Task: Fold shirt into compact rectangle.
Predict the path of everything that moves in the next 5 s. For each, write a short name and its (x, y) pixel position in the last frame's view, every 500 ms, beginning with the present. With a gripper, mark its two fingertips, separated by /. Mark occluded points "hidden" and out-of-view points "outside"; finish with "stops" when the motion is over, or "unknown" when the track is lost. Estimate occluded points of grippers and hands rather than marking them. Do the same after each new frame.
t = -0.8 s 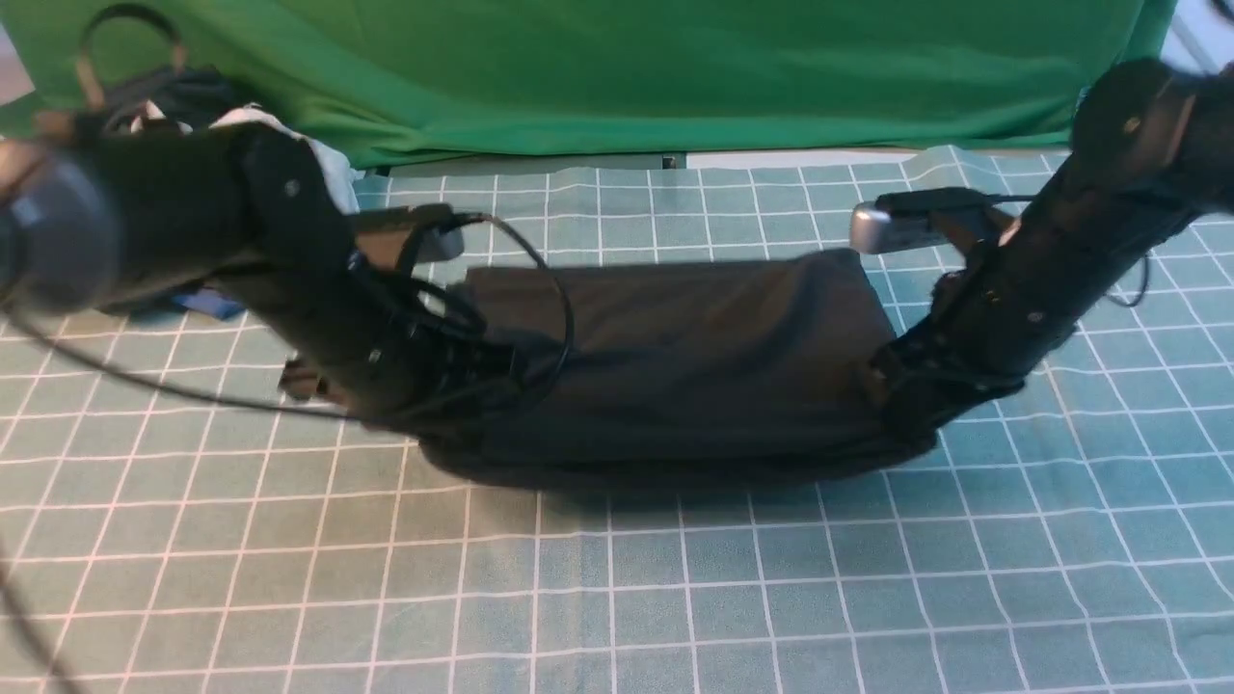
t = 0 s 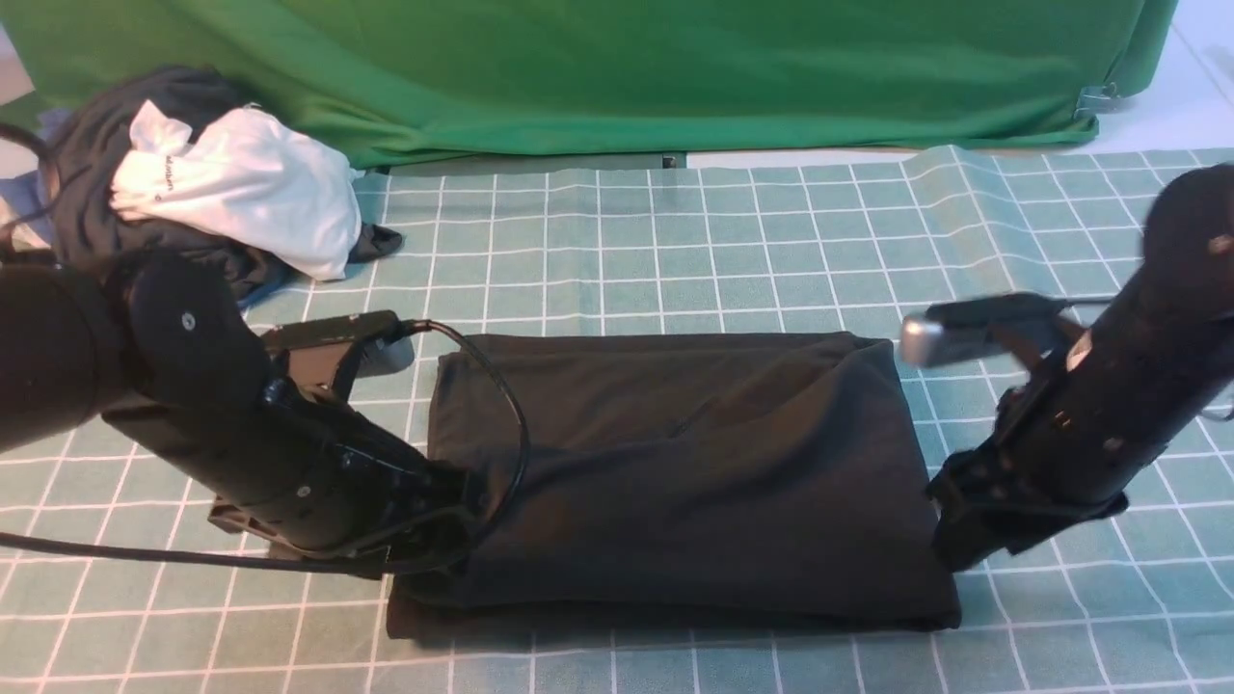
robot's left gripper: (392, 564)/(459, 563) (290, 426)/(302, 429) outside outside outside outside (10, 544)/(13, 544) (39, 583)/(43, 583) stops
robot's right gripper: (932, 549)/(985, 536) outside outside outside outside outside outside outside outside outside outside

